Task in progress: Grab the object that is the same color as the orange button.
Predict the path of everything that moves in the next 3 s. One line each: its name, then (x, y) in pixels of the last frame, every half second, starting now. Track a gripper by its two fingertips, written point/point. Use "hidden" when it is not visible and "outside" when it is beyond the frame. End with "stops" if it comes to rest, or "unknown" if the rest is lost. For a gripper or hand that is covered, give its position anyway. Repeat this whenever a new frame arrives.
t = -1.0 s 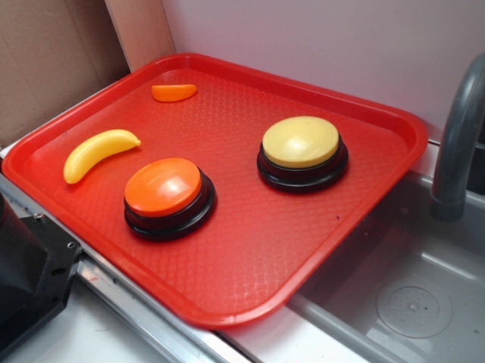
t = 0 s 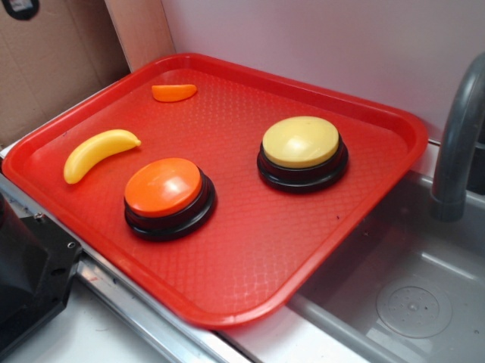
robot's right gripper: outside/(37, 12) (99, 36)/(97, 71) (145, 52)/(143, 86) (163, 68)/(158, 99) (174, 80)/(171, 111) (166, 91)/(166, 109) (154, 95)/(158, 108)

